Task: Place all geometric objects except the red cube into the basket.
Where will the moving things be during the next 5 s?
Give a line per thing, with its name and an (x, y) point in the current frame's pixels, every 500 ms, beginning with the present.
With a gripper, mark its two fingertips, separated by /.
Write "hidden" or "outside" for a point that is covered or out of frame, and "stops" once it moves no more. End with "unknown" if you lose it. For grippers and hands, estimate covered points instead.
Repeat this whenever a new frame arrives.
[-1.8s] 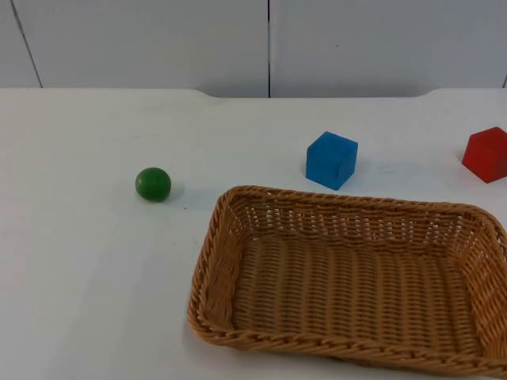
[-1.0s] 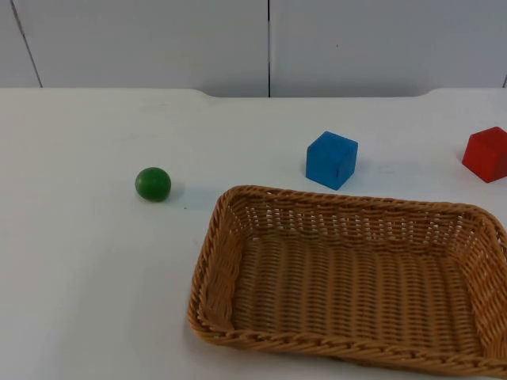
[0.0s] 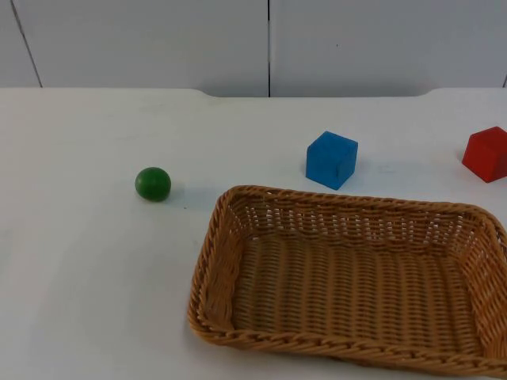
green ball: (153, 184) (153, 184) (153, 184) (153, 184) (149, 170) (132, 128) (127, 88) (233, 122) (306, 194) hidden (304, 289)
robot's left gripper: outside outside/(50, 116) (96, 151)/(158, 159) (124, 179)/(180, 189) (138, 193)/(166, 198) (113, 94)/(146, 100) (106, 95)/(139, 101) (230, 127)/(261, 142) (327, 196)/(358, 223) (314, 232)/(340, 262) (288, 253)/(341, 311)

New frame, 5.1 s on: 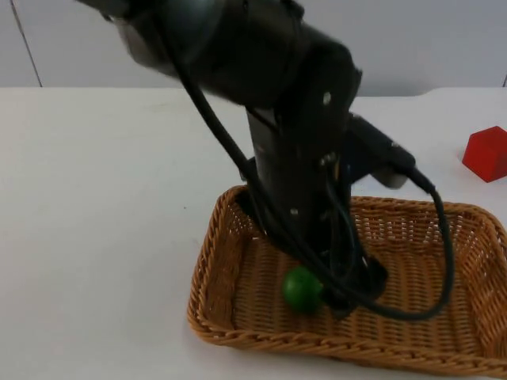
green ball: (304, 289) (305, 303) (305, 314) stops
blue cube: (332, 161) (332, 161) (332, 161) (332, 161) (332, 161) (332, 161) (332, 161) (361, 137) (410, 97) (459, 57) (439, 146)
robot's left gripper: (285, 245)/(341, 303) (217, 174)/(284, 229) outside/(22, 164) outside outside outside outside outside outside outside outside
robot's right gripper: outside outside outside outside (449, 111)/(505, 76) (339, 126)/(379, 96) (303, 170)/(338, 140) (315, 160)/(335, 144) (344, 9)/outside (434, 45)/(471, 32) (418, 161)/(455, 141)

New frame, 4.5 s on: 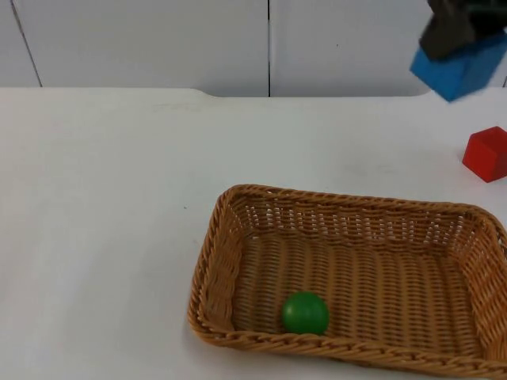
blue cube: (459, 57) (439, 146) (419, 234) (407, 290) stops
robot's right gripper: (434, 45)/(471, 32) (418, 161)/(455, 141) (387, 256)/(419, 233) (366, 279)/(422, 241) (408, 100)/(486, 67) outside outside outside outside outside outside

